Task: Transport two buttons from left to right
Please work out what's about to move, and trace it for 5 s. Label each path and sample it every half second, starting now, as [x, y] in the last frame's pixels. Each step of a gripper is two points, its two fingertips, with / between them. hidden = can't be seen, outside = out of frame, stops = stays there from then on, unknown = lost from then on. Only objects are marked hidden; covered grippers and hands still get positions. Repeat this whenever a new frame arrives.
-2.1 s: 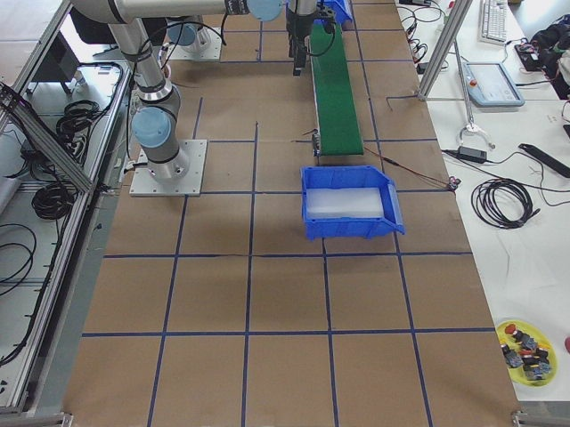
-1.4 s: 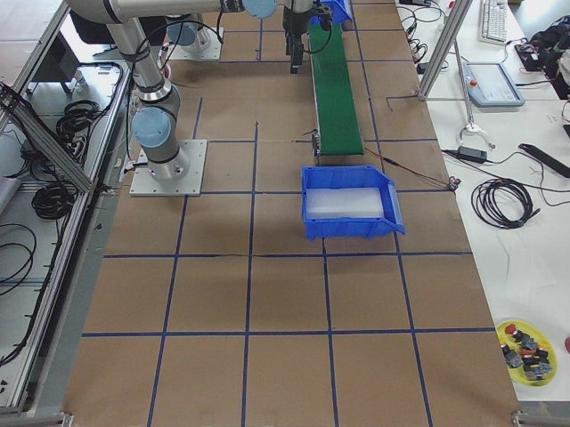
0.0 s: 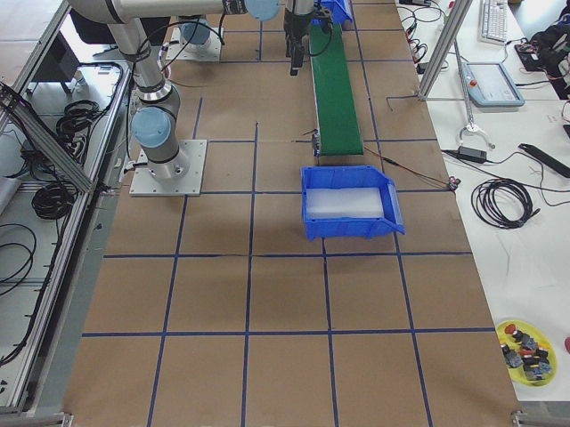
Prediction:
robot's left gripper: outside outside outside outside/[306, 0] [305, 3]/[305, 12] [305, 6]/[305, 15] [304, 10]/[304, 14] outside/[307, 1] outside outside [329, 4]/[329, 8]

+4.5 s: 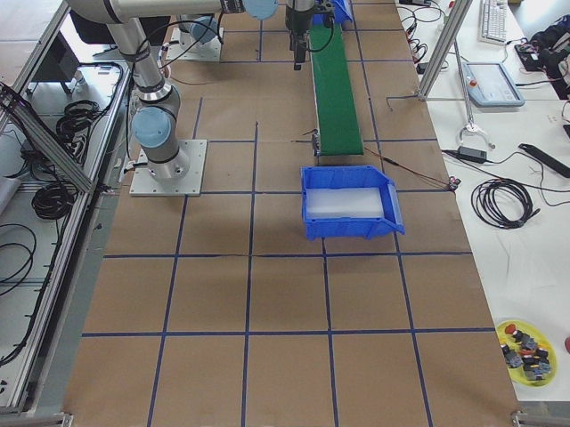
yellow-capped push button: hidden [324, 20] [324, 23] [325, 30] [325, 36] [326, 38] [326, 41] [327, 44] [327, 48] [328, 52] [328, 54]
robot's left gripper: outside [329, 3]/[329, 7] [330, 24]/[330, 28] [329, 32]/[329, 36] [330, 26]/[331, 36] [331, 7]/[333, 18] outside outside outside outside outside

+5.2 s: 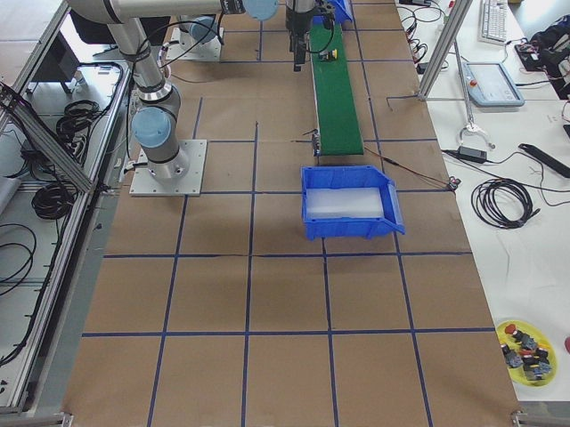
yellow-capped push button: [328, 55] [329, 58] [329, 61] [329, 65] [330, 68] [330, 71] [331, 74] [331, 77] [331, 81] [332, 84] [333, 88]
robot's left gripper: outside/[317, 2] [317, 0]/[317, 10] [319, 5]/[319, 14] [322, 7]/[321, 14] [323, 8]/[323, 12] outside outside outside [329, 3]/[330, 8] [327, 16]/[328, 21] [326, 26]/[327, 31]
robot's right gripper: [293, 53]/[297, 71] [293, 53]/[297, 71] [293, 53]/[297, 71] [294, 54]/[297, 72] [293, 53]/[297, 71] [293, 54]/[297, 72] [294, 54]/[298, 72] [295, 54]/[298, 72] [294, 53]/[297, 71] [296, 55]/[299, 73] [312, 62]/[315, 80]

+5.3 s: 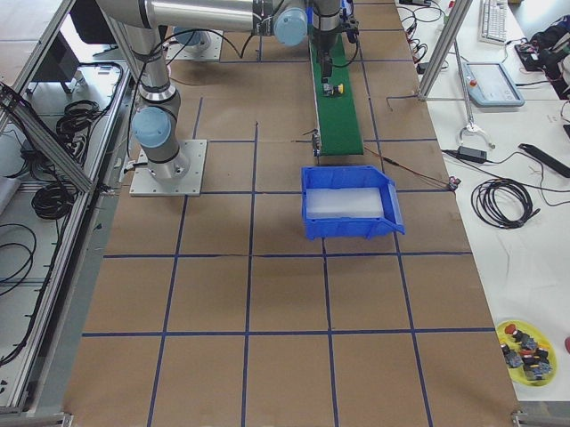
yellow-capped push button: [333, 90] [334, 93] [334, 97] [335, 101] [336, 105] [336, 109] [337, 112] [338, 116] [340, 118] [348, 115] [350, 155]
robot's left gripper: [326, 27]/[326, 32] [323, 29]/[324, 34] [324, 24]/[325, 34] [325, 10]/[326, 21] outside/[314, 7] outside stops
robot's right gripper: [321, 64]/[326, 82] [328, 72]/[332, 90] [333, 80]/[337, 98] [341, 88]/[343, 106] [340, 92]/[340, 110] [338, 96]/[338, 113] [336, 104]/[336, 120] [335, 110]/[335, 124] [336, 119]/[337, 126] [346, 115]/[345, 123] [346, 143]/[346, 153]

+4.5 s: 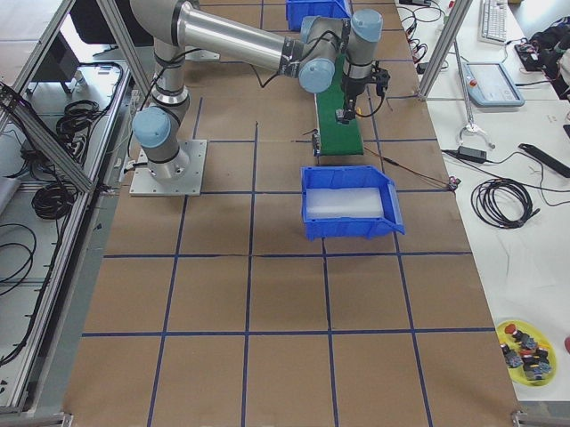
yellow-capped push button: [348, 114] [350, 154] [347, 179] [341, 195] [334, 202] [328, 204] stops
red-capped push button: hidden [329, 61] [329, 62] [329, 66] [330, 69] [330, 72] [331, 76] [331, 80] [331, 83] [332, 87] [333, 90]
robot's right gripper: [345, 115]/[345, 123] [346, 141]/[346, 151] [351, 186]/[352, 197] [343, 197]/[344, 207] [329, 200]/[330, 210] [326, 201]/[327, 211] [329, 192]/[331, 215] [345, 175]/[347, 198] [356, 117]/[356, 141] [343, 74]/[342, 94] [328, 65]/[329, 81]

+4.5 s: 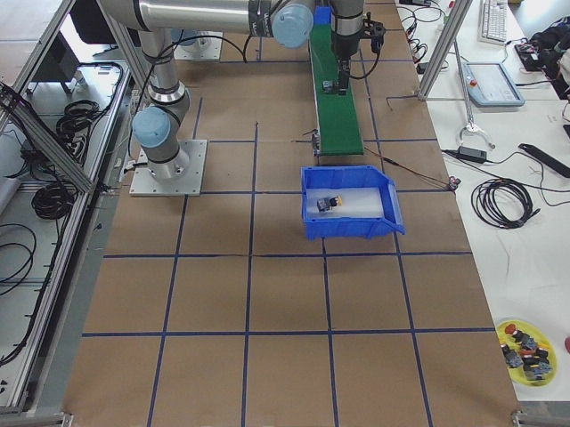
red-capped push button: [332, 87] [333, 90] [334, 94] [334, 97] [335, 101] [335, 105] [336, 108] [336, 112] [336, 114] stops
robot's right gripper: [344, 75]/[342, 95] [329, 66]/[330, 81] [318, 69]/[319, 84] [320, 74]/[321, 89] [333, 80]/[334, 96] [339, 87]/[341, 104] [340, 96]/[341, 113] [336, 103]/[337, 120] [335, 111]/[336, 126] stops

